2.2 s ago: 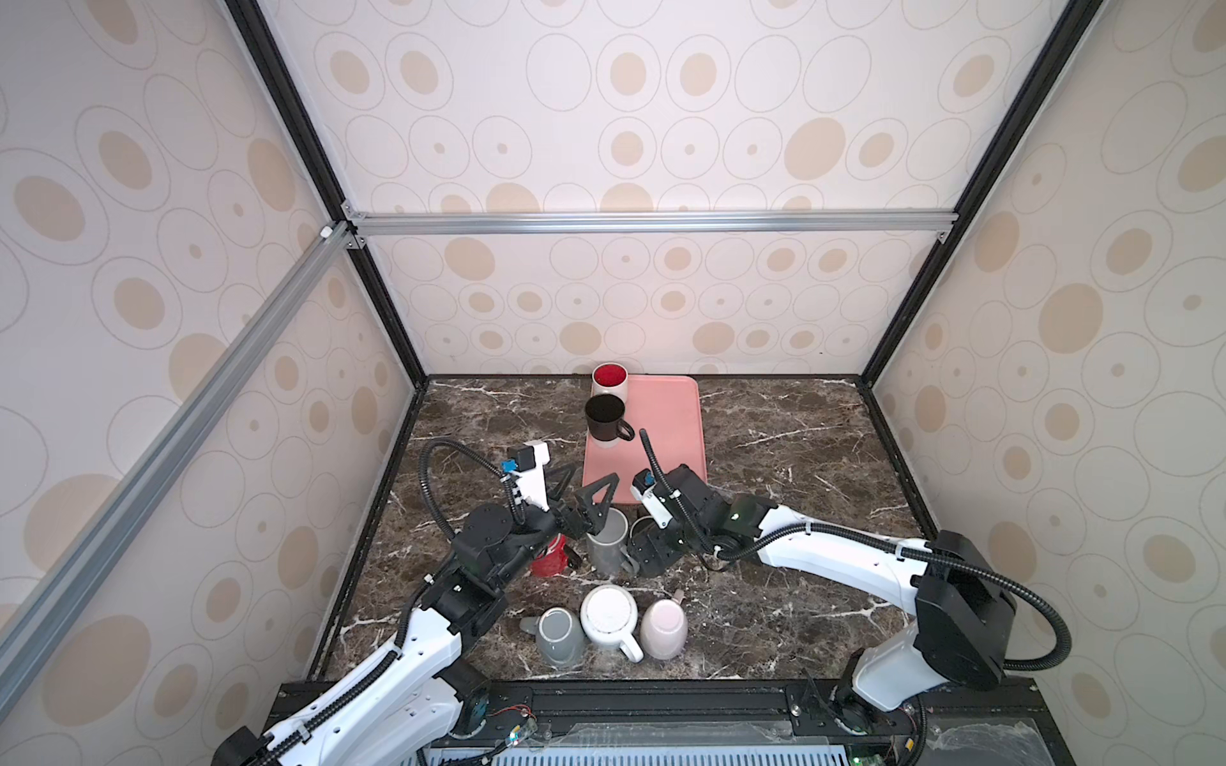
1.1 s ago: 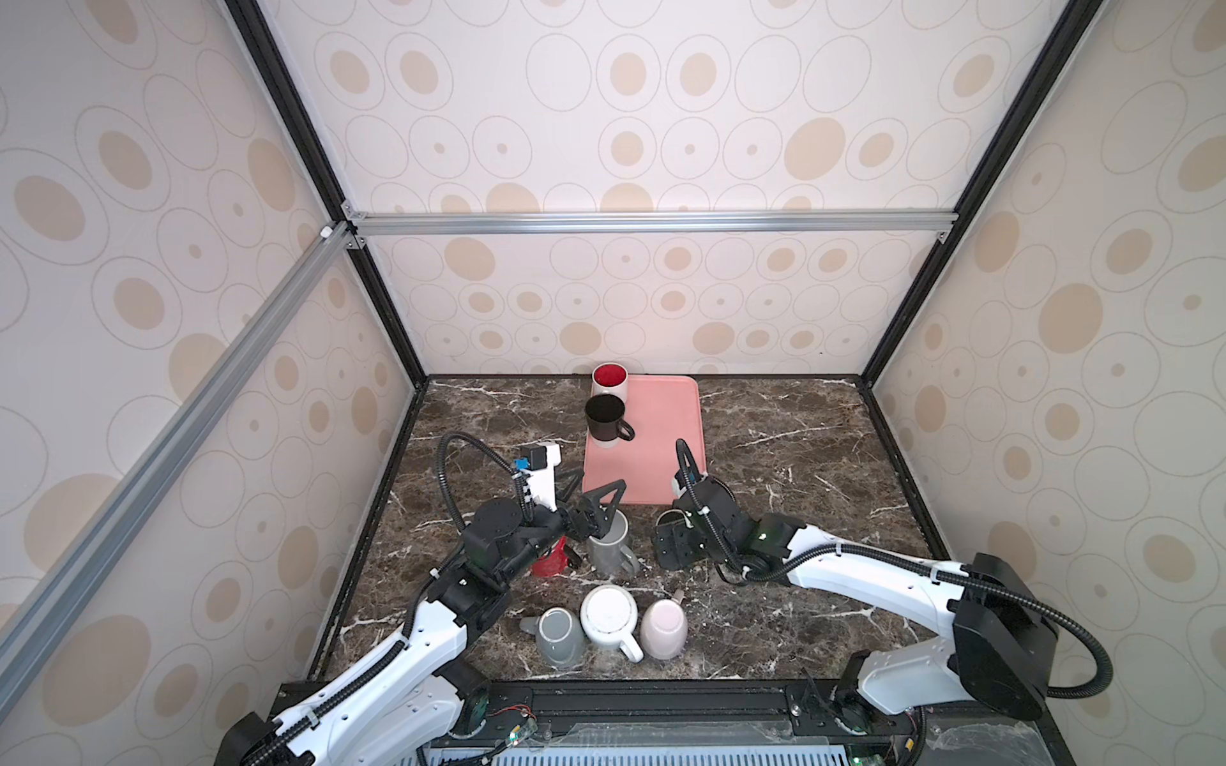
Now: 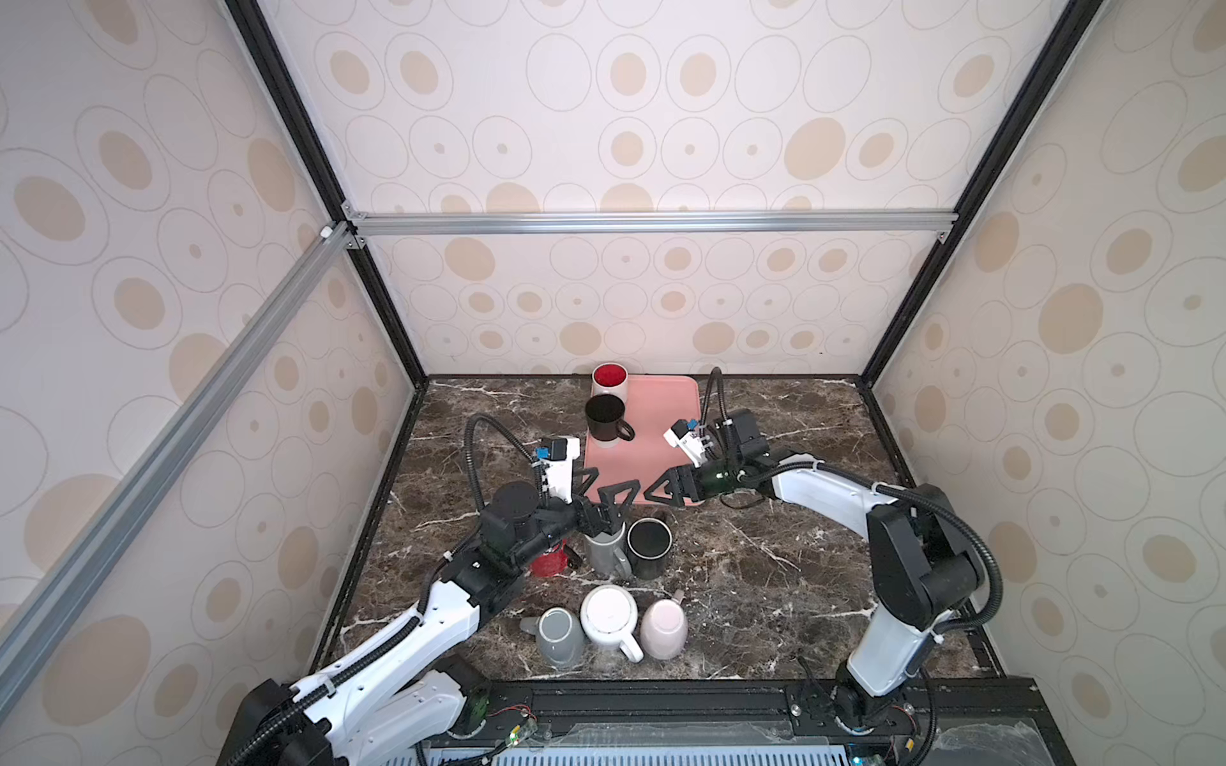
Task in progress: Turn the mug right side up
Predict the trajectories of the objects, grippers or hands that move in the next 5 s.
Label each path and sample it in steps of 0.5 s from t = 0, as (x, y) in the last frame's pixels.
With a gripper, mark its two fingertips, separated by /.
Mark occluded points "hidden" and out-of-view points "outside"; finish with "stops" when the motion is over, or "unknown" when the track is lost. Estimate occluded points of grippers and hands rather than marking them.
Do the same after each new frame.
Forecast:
black mug with white-ringed base: (649, 548) (649, 548) (644, 561) (640, 563) (638, 563) (638, 563) (640, 557) (644, 551) (646, 548) (656, 542) (676, 515)
robot's right gripper: (645, 496)/(663, 491) (641, 507)/(655, 505) (653, 531)/(666, 530) (661, 553)/(673, 550) (665, 575)/(682, 563) (660, 577)/(675, 561) (663, 573)/(670, 565) (666, 572)/(678, 561) (659, 571)/(670, 560) (672, 567)/(675, 564) (695, 539)/(700, 536)

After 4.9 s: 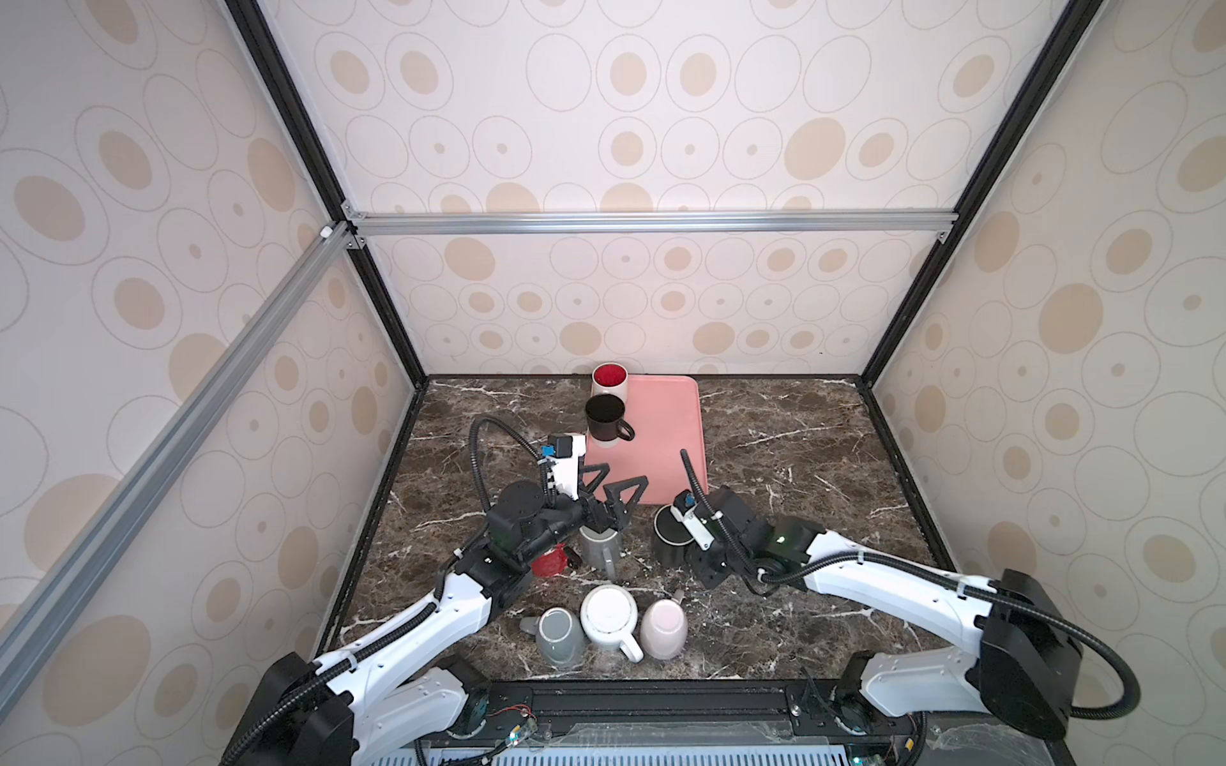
black mug with white-ringed base: (672, 536) (688, 456) (674, 408) (652, 426) (639, 432) (633, 426) (624, 422) (618, 447) (612, 445) stops
robot's left gripper: (614, 470)/(646, 481) (633, 473)/(656, 487) (647, 470)/(657, 490) (652, 472)/(653, 481) (653, 473)/(653, 476) (654, 474)/(655, 477) (622, 449)/(628, 449) (607, 474)/(612, 476) (599, 468)/(604, 470) stops
robot's right gripper: (689, 557)/(694, 554) (694, 487)/(699, 485) (680, 444)/(681, 442) (656, 469)/(656, 466) (654, 469)/(654, 466) (679, 475)/(683, 466) (700, 482)/(711, 474) (711, 486)/(723, 479) (721, 485)/(733, 478) (730, 485)/(743, 478) (732, 487)/(745, 480)

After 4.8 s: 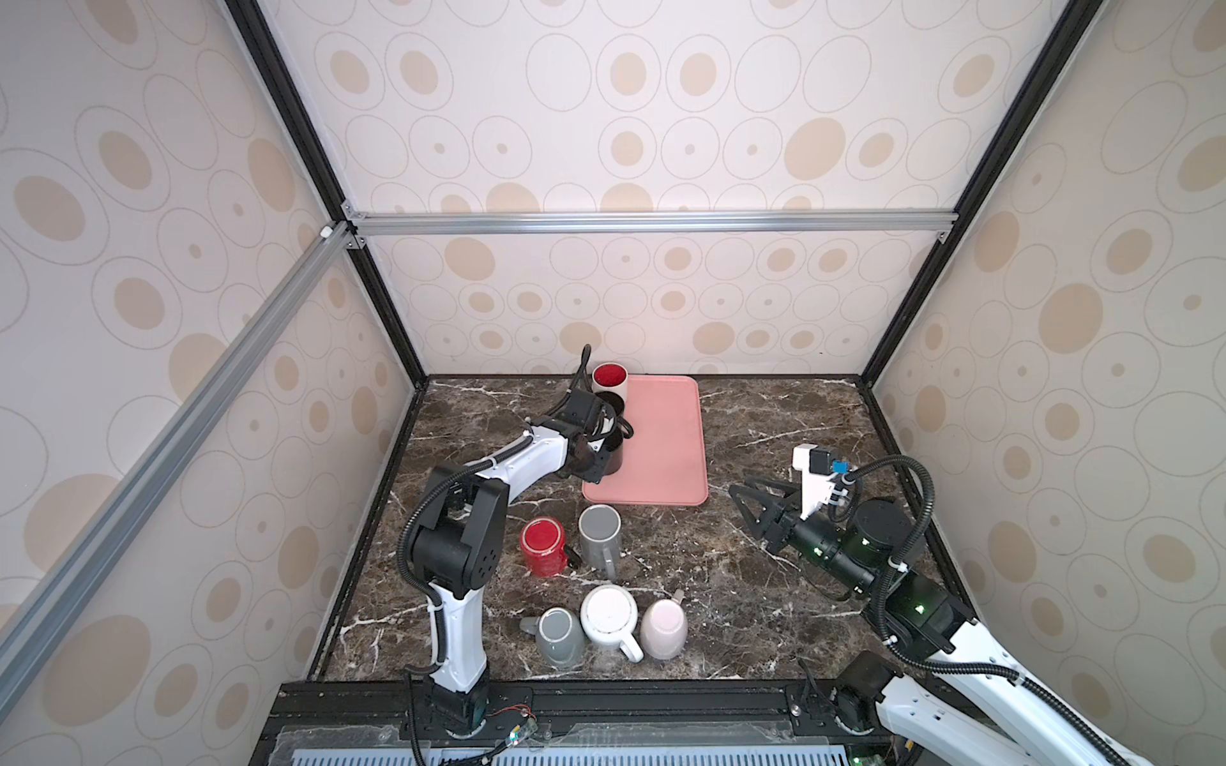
tall gray mug: (601, 542) (601, 542) (601, 542) (601, 542) (601, 542) (601, 542) (601, 541) (602, 539) (604, 537) (622, 528) (659, 494)
robot's left gripper: (591, 465)/(597, 467) (592, 458)/(597, 460) (575, 451)/(595, 458) (575, 424)/(604, 429) (561, 439)/(603, 438) (540, 442)/(583, 440) (538, 443)/(580, 440) (543, 447)/(584, 444) (546, 449)/(587, 446) (550, 451)/(591, 448) (557, 447)/(595, 445)
robot's right gripper: (731, 486)/(744, 480) (732, 487)/(745, 481) (731, 487)/(745, 481) (703, 506)/(721, 496) (636, 555)/(663, 538) (598, 569)/(625, 551) (600, 572)/(623, 557) (617, 558)/(635, 550) (610, 559)/(619, 554) (626, 559)/(630, 556) (667, 519)/(671, 517)

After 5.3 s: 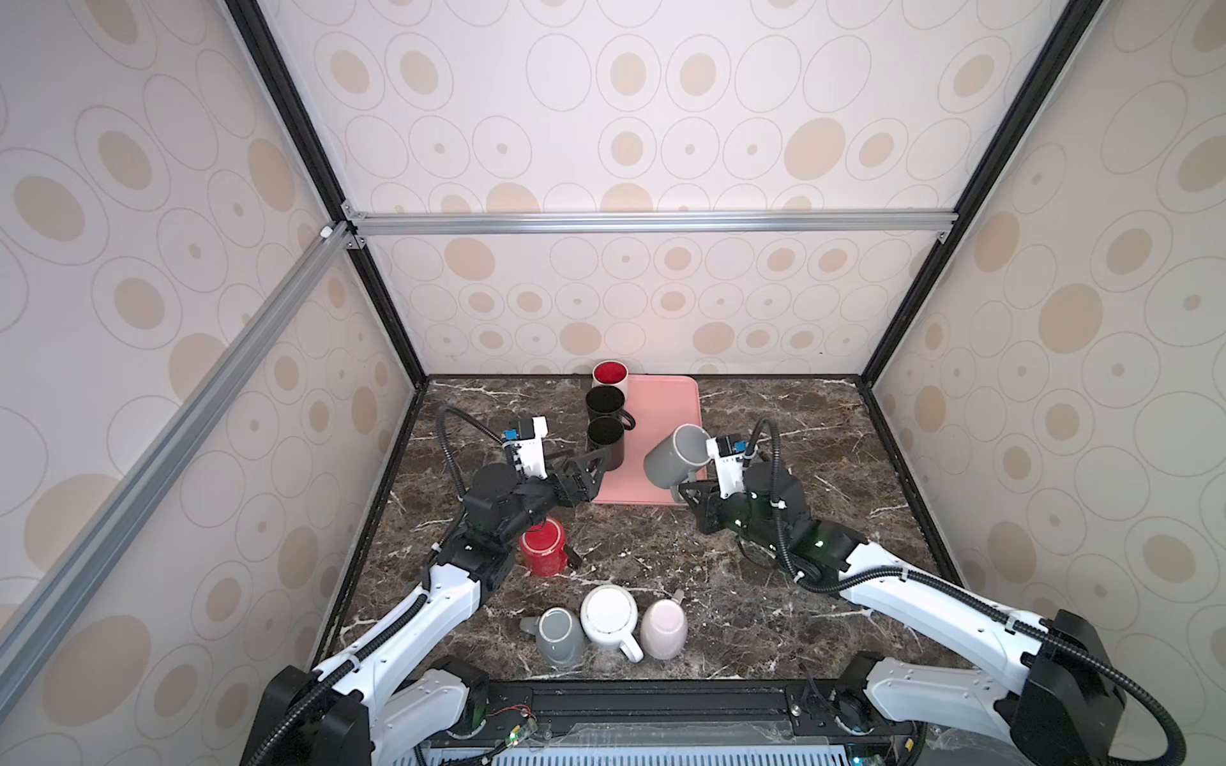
tall gray mug: (676, 458) (677, 406) (652, 401) (640, 403) (633, 409) (640, 415) (628, 439) (607, 473) stops
robot's left gripper: (579, 454)/(608, 452) (622, 464)/(636, 471) (635, 459)/(640, 470) (634, 449)/(638, 462) (633, 449)/(633, 451) (637, 455)/(638, 457) (620, 463)/(624, 464) (601, 495)/(606, 496) (601, 483)/(606, 484) (594, 486)/(599, 488) (581, 476)/(597, 481)
robot's right gripper: (681, 487)/(685, 485) (676, 436)/(679, 436) (657, 433)/(658, 432) (647, 444)/(646, 443) (643, 448)/(642, 446) (651, 461)/(652, 458) (689, 472)/(693, 467) (698, 476)/(704, 472) (710, 481)/(715, 477) (718, 484)/(724, 479) (717, 488)/(727, 481)

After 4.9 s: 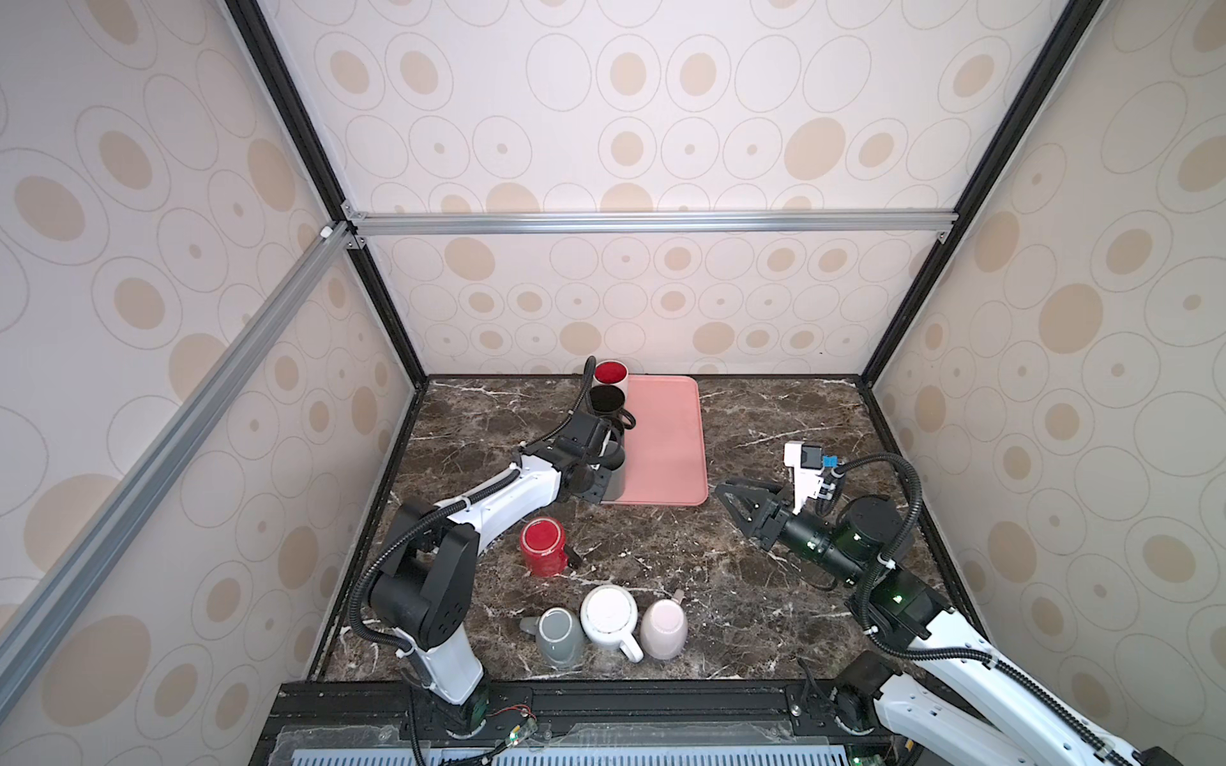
pale pink mug: (663, 628) (663, 628) (663, 628) (663, 628) (676, 609) (695, 582) (674, 591) (672, 585) (671, 580) (674, 571) (674, 570)
robot's left gripper: (584, 478)/(598, 482) (569, 441)/(599, 446) (566, 442)/(611, 445) (572, 447)/(615, 451) (575, 450)/(618, 454) (580, 452)/(621, 456) (582, 453)/(623, 458) (583, 455)/(624, 460) (584, 459)/(624, 462) (588, 465)/(626, 469) (628, 495)/(664, 508)
robot's right gripper: (718, 487)/(727, 481) (711, 497)/(725, 490) (677, 552)/(694, 539) (649, 621)/(675, 580) (666, 606)/(695, 575) (682, 585)/(718, 562) (660, 613)/(691, 586) (661, 599)/(688, 568) (663, 592)/(687, 569) (663, 573)/(697, 553) (678, 571)/(711, 553)

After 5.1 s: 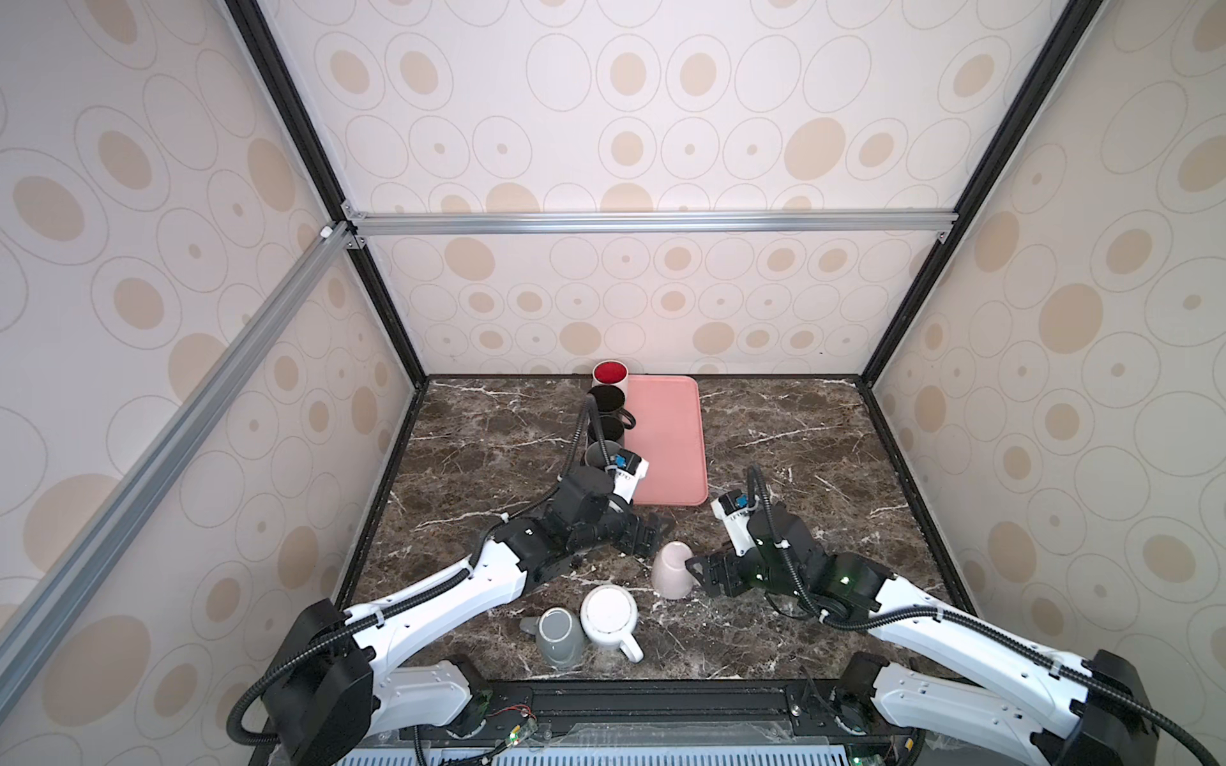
pale pink mug: (674, 571) (678, 571) (671, 561) (662, 543) (660, 538) (659, 536) (672, 530) (672, 488) (672, 445) (669, 421) (659, 423)
robot's left gripper: (637, 506)/(674, 522) (653, 547)/(688, 573) (653, 552)/(682, 573) (636, 530)/(665, 546) (626, 504)/(664, 521) (619, 505)/(659, 521) (620, 505)/(663, 522) (626, 497)/(664, 508) (637, 478)/(659, 486) (645, 467)/(654, 475) (647, 463)/(652, 469)
robot's right gripper: (687, 564)/(721, 548) (715, 562)/(752, 552) (710, 570)/(743, 560) (691, 574)/(721, 563) (675, 555)/(692, 545) (675, 551)/(686, 543) (683, 552)/(688, 549) (688, 520)/(693, 519) (678, 463)/(681, 462) (666, 452)/(666, 452) (653, 462)/(653, 461)

